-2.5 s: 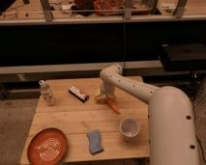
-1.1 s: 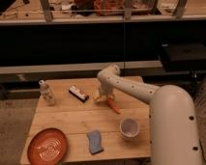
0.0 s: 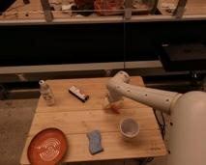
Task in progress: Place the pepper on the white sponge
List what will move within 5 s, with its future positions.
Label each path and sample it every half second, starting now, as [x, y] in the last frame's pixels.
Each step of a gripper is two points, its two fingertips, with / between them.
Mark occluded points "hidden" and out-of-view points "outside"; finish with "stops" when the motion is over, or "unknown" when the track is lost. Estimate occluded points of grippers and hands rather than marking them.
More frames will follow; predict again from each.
robot's right gripper: [120, 100]/[104, 107] [116, 103]/[109, 107] [113, 105]/[112, 105] [112, 104]/[111, 105] [111, 104]/[110, 105] [110, 105]/[109, 105] [109, 106]/[108, 106] [110, 107]/[109, 107] [111, 107]/[109, 108] stops

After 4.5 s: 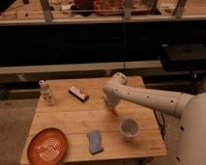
orange-red chili pepper: [111, 108] [111, 108] [112, 109] [113, 109] [113, 109] [113, 109] [113, 110] [113, 111] [112, 112] [111, 113] [110, 114]
robot's right gripper: [111, 108]/[109, 108] [111, 108]/[110, 109] [111, 109]/[110, 109] [112, 109]/[111, 110] [113, 109]/[112, 109] [113, 109]/[112, 110] [113, 110]/[112, 110] [113, 111]/[112, 111] [112, 112]/[112, 112] [112, 113]/[111, 113] [111, 114]/[110, 114]

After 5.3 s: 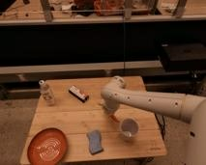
orange-red chili pepper: [110, 114] [109, 115] [108, 117] [107, 117] [106, 118] [106, 119] [105, 120] [105, 121] [104, 123] [103, 124] [101, 126]
robot's right gripper: [110, 114]/[109, 115] [109, 116]/[108, 116] [108, 116]/[107, 117] [107, 117]/[106, 118] [106, 118]/[105, 119] [106, 119]/[105, 120] [105, 120]/[104, 121] [105, 121]/[104, 122] [104, 123]/[103, 124] [103, 124]/[103, 125] [102, 126]/[101, 127]

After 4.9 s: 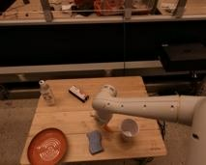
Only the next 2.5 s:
orange-red chili pepper: [102, 125] [100, 129] [99, 131] stops
robot's right gripper: [103, 125]/[102, 126] [101, 128]/[100, 129] [99, 132]/[98, 133] [100, 130]/[95, 136] [102, 127]/[92, 139] [102, 127]/[91, 139]

